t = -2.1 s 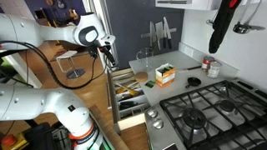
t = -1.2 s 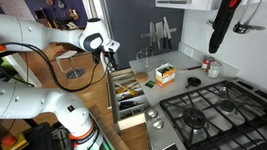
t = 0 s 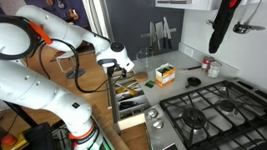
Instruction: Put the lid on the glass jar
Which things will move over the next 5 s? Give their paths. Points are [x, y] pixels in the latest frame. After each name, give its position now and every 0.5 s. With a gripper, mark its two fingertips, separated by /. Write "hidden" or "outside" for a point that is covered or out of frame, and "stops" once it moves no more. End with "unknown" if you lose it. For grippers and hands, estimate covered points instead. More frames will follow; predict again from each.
gripper: [125, 76]/[125, 66] [129, 80]/[129, 70] [129, 83]/[129, 72] [131, 83]/[130, 73] [131, 82]/[131, 72] [135, 83]/[135, 73] [135, 83]/[136, 74] [137, 82]/[138, 73] [137, 80]/[137, 75] [140, 75]/[140, 70] [142, 67]/[142, 63]

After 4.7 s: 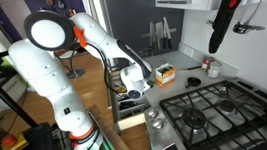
round wooden lid: hidden [149, 61] [143, 53] [140, 48] hidden hidden hidden hidden [145, 49] stops
gripper: [141, 71]/[142, 67] [142, 64]/[142, 60] [139, 58]/[137, 53] [132, 51]/[131, 46] [132, 50]/[131, 45] [133, 48]/[131, 43] [137, 47]/[135, 42] [140, 48]/[138, 44] [140, 49]/[138, 45] [143, 50]/[141, 45] [143, 51]/[141, 46]

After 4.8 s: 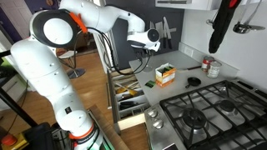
gripper: [143, 50]/[141, 46] [143, 51]/[142, 46] [145, 52]/[141, 44] [147, 51]/[142, 42] [148, 47]/[143, 39] [148, 46]/[142, 38] [145, 43]/[136, 38] [143, 43]/[139, 42] [146, 42]/[146, 42] [148, 45]/[148, 45] [149, 46]/[149, 46]

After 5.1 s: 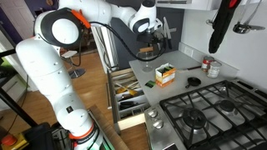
gripper: [149, 46]/[149, 46] [150, 46]/[150, 46] [151, 47]/[151, 47] [152, 49]/[152, 49] [153, 47]/[153, 47] [148, 50]/[148, 50] [144, 51]/[144, 51] [144, 53]/[144, 53] [145, 53]/[144, 53] [145, 53]/[145, 53] [147, 48]/[147, 48]

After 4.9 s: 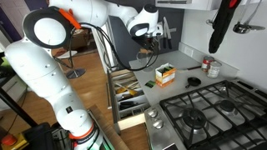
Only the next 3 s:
gripper: [147, 49]/[147, 49] [146, 50]/[146, 50] [146, 52]/[146, 52] [148, 48]/[146, 47] [146, 43]/[138, 39] [141, 39]/[131, 35] [139, 37]/[129, 32]

